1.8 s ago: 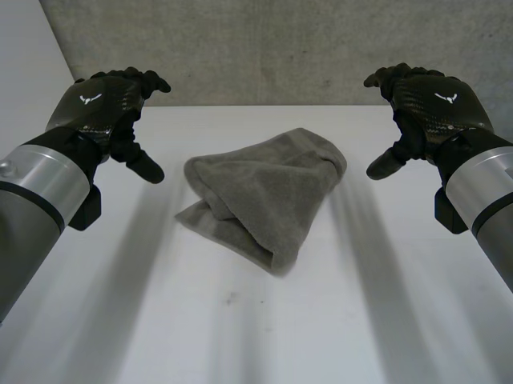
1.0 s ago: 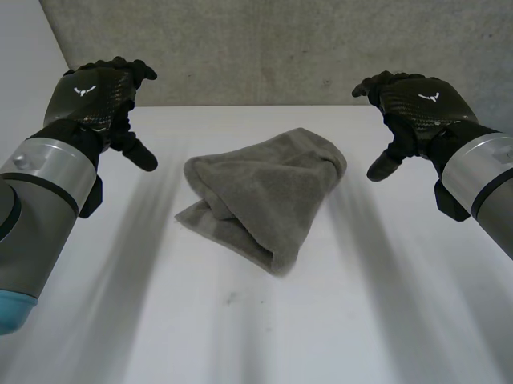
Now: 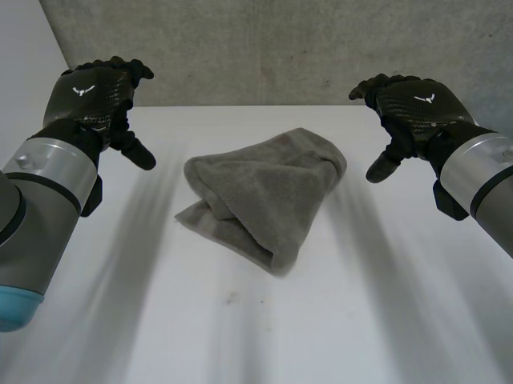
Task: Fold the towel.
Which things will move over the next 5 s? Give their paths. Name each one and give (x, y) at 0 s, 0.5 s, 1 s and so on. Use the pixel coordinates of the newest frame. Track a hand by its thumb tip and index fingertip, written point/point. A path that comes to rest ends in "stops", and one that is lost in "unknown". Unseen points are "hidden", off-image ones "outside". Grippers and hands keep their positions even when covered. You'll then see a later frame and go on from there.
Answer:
gray towel: (264, 194) (263, 194) (262, 194) (261, 212) (261, 280) (259, 280) (246, 247) (206, 147) (155, 232) (151, 239) (151, 239)
left hand: (151, 166)/(151, 77) (151, 164)/(151, 72) (151, 163)/(150, 67) (149, 159)/(149, 59) (165, 162)/(175, 69) (248, 232)/(277, 182) (223, 214)/(239, 192) (144, 143)/(147, 109) (126, 234)/(138, 178) (134, 196)/(147, 158) (149, 198)/(163, 173)
right hand: (370, 178)/(350, 98) (330, 193)/(312, 132) (289, 208)/(273, 167) (262, 243)/(238, 217) (298, 322)/(245, 279) (358, 252)/(335, 188) (344, 204)/(330, 178) (305, 161)/(280, 83) (277, 217)/(245, 152) (228, 226)/(203, 167) (255, 232)/(231, 170)

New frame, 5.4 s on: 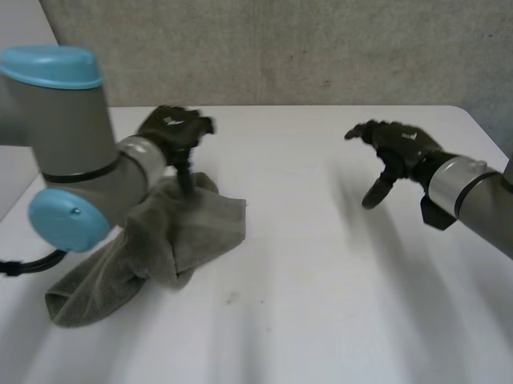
gray towel: (151, 239) (151, 239) (152, 239) (161, 237) (201, 233) (253, 239) (279, 253) (279, 253) (279, 253) (274, 183) (269, 114)
left hand: (188, 194)/(212, 132) (228, 208)/(260, 141) (269, 221)/(308, 149) (250, 237)/(286, 176) (237, 235)/(262, 198) (284, 215)/(313, 167) (213, 222)/(246, 150) (171, 258)/(196, 208) (178, 249)/(196, 218) (156, 132)/(172, 114) (135, 16)/(147, 10)
right hand: (366, 206)/(346, 138) (371, 202)/(352, 134) (376, 199)/(357, 130) (378, 201)/(358, 133) (380, 200)/(360, 132) (385, 190)/(365, 119) (368, 200)/(344, 133) (299, 240)/(266, 187) (313, 241)/(287, 201) (327, 132)/(307, 104) (342, 22)/(327, 6)

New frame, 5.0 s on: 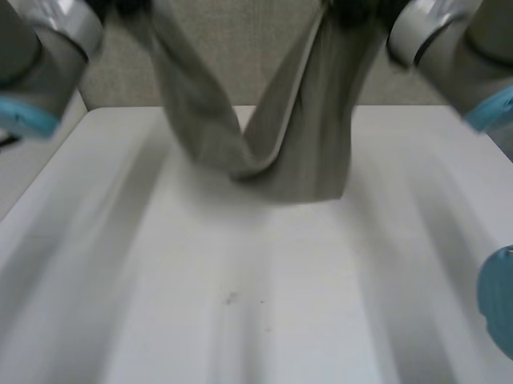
gray towel: (269, 114) (261, 164) (265, 204) (255, 207) (246, 210) (239, 213) (239, 213) (252, 203) (270, 220) (268, 226) (267, 221)
left hand: (135, 16)/(147, 10) (155, 176)/(167, 161) (100, 203)/(111, 189) (119, 243)/(136, 216) (139, 283)/(161, 244) (153, 307)/(179, 263) (150, 284)/(171, 258) (116, 223)/(133, 201) (72, 221)/(89, 197) (83, 217)/(97, 196) (97, 222)/(114, 180)
right hand: (342, 22)/(327, 6) (338, 185)/(317, 166) (385, 231)/(363, 213) (381, 237)/(361, 220) (378, 243)/(358, 227) (375, 249)/(356, 234) (375, 251)/(356, 236) (421, 203)/(404, 189) (478, 207)/(458, 194) (431, 191)/(409, 178) (401, 173)/(374, 148)

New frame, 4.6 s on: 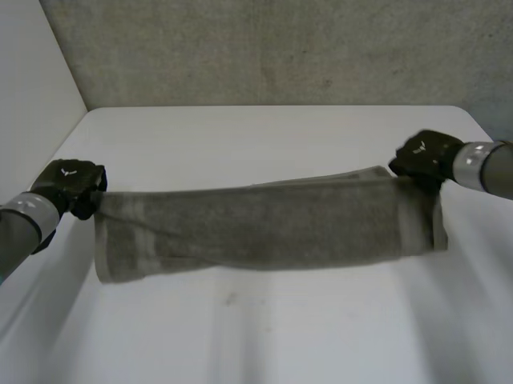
gray towel: (267, 226) (267, 220) (267, 218) (267, 218) (267, 218) (267, 218) (287, 222) (278, 225) (273, 227) stops
left hand: (88, 214)/(101, 193) (100, 224)/(117, 176) (105, 229)/(126, 166) (108, 231)/(130, 165) (113, 234)/(136, 166) (121, 234)/(146, 162) (120, 231)/(144, 159) (126, 223)/(148, 149) (139, 212)/(161, 136) (182, 218)/(207, 143) (218, 242)/(240, 171)
right hand: (417, 184)/(395, 170) (397, 170)/(368, 142) (397, 155)/(365, 111) (410, 169)/(376, 115) (418, 222)/(384, 170) (422, 240)/(394, 202) (450, 218)/(432, 195) (294, 240)/(276, 222) (197, 249)/(175, 228) (255, 248)/(222, 207) (355, 258)/(319, 208)

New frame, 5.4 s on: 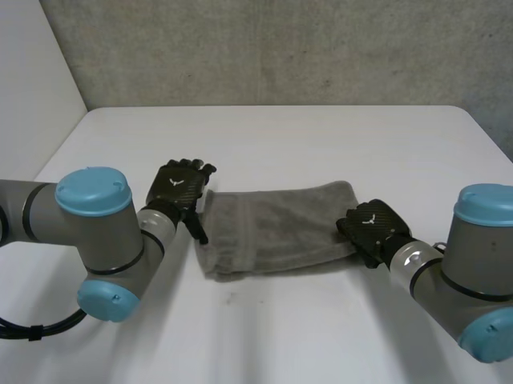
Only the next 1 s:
gray towel: (279, 230) (276, 240) (267, 244)
left hand: (204, 242)/(215, 170) (184, 204)/(199, 126) (203, 207)/(214, 128)
right hand: (365, 260)/(341, 230) (279, 288)/(257, 270) (274, 269)/(247, 225)

